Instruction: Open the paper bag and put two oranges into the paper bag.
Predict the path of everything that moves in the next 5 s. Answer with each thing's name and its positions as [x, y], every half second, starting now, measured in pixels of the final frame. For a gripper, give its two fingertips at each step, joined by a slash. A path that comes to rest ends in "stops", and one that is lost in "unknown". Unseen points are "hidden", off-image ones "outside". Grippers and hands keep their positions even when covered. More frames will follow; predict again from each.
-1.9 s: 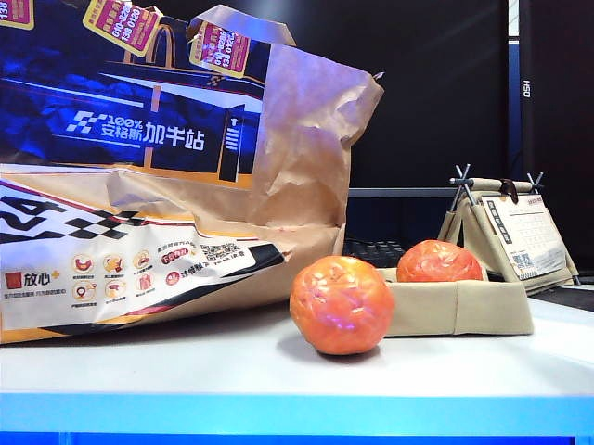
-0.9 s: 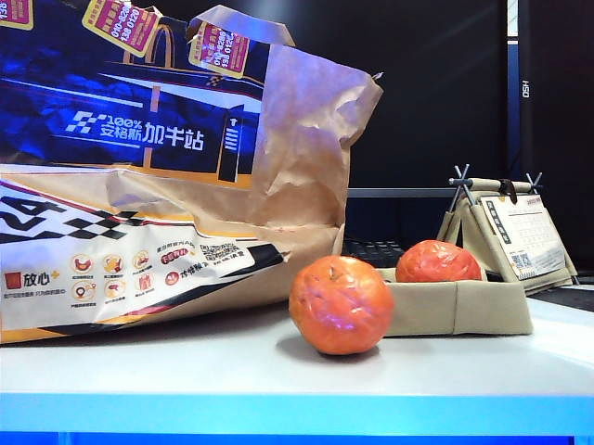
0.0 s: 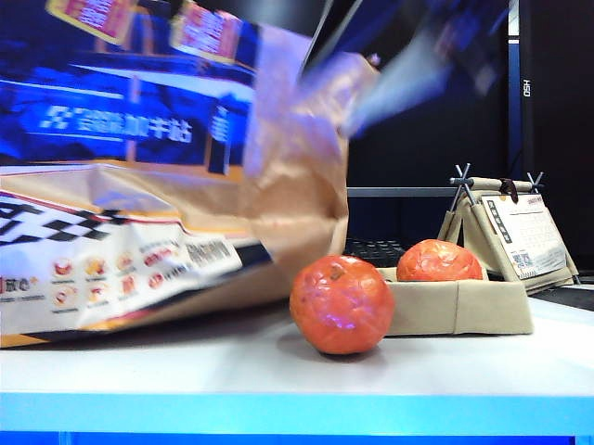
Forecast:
printed brown paper bag: [165, 167] [173, 167] [177, 167] [171, 168] [161, 170] [156, 171] [167, 169] [180, 168] [184, 169] [188, 169] [192, 167]
plastic-wrapped orange: [342, 305] [340, 305] [339, 306] [315, 301] [301, 286] [297, 274] [303, 185] hidden hidden hidden hidden
robot's left gripper: outside outside outside outside outside outside outside outside outside/[1, 71] [0, 72]/[9, 68] [7, 69]/[15, 65]
robot's right gripper: [301, 87]/[347, 125] [324, 209]/[407, 232] [308, 289]/[396, 305] [277, 296]/[360, 313] [259, 310]/[339, 325] [263, 291]/[323, 303] [264, 229]/[322, 249] outside/[322, 26] outside outside/[215, 20] [228, 64]/[276, 86]

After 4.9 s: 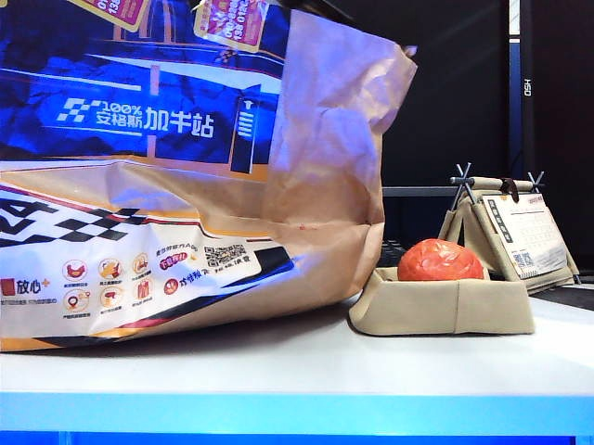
printed brown paper bag: [192, 168] [192, 164] [195, 164] [199, 166] [201, 166] [177, 166] [160, 169] [156, 174] [155, 177] [155, 178] [158, 172]
plastic-wrapped orange: [440, 276] [440, 276] [440, 276] [440, 276] [440, 276] [440, 276] [440, 276] [440, 276] [441, 277] [442, 278] [449, 209]
robot's left gripper: [7, 69]/[15, 64] [8, 68]/[16, 64] [8, 68]/[16, 64] [16, 66]/[23, 62] outside/[5, 69] outside outside outside stops
robot's right gripper: [219, 60]/[268, 84] [184, 29]/[231, 69] [163, 13]/[211, 62] outside/[206, 30] outside outside [442, 127]/[507, 140] [405, 192]/[469, 206] [418, 250]/[482, 254] [419, 269]/[465, 273] [430, 208]/[473, 211]

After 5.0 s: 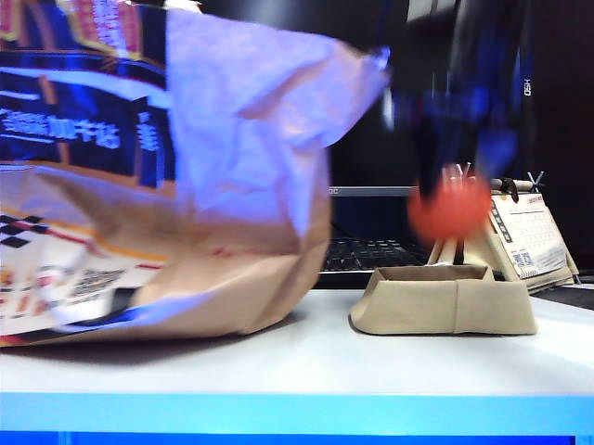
printed brown paper bag: [158, 172] [173, 167] [181, 165] [177, 166] [180, 161] [182, 163] [187, 166] [192, 165] [186, 168] [181, 171] [176, 175]
plastic-wrapped orange: [449, 206] hidden hidden hidden hidden hidden hidden [241, 21] [217, 36] hidden hidden
robot's left gripper: outside outside outside outside outside outside outside/[1, 55] [10, 44]/[12, 42] [10, 35]/[13, 34] [13, 54]/[15, 53] [14, 49]/[27, 42]
robot's right gripper: [429, 204]/[473, 208] outside outside outside outside outside outside/[246, 2] [218, 15]/[267, 48] [206, 36]/[254, 65] outside/[216, 47] outside/[199, 8]

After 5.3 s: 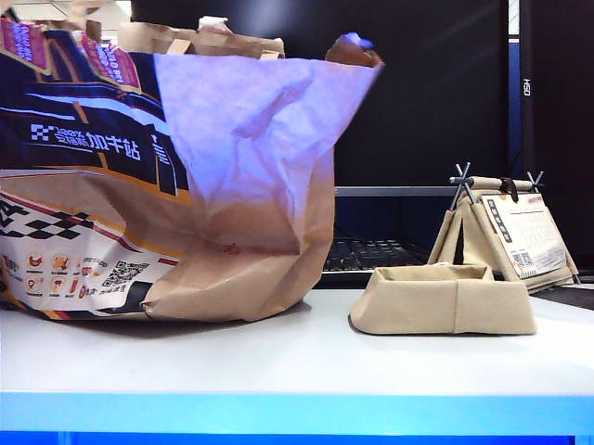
robot's left gripper: [11, 45]/[37, 30] [22, 14]/outside outside outside outside outside outside outside outside outside outside

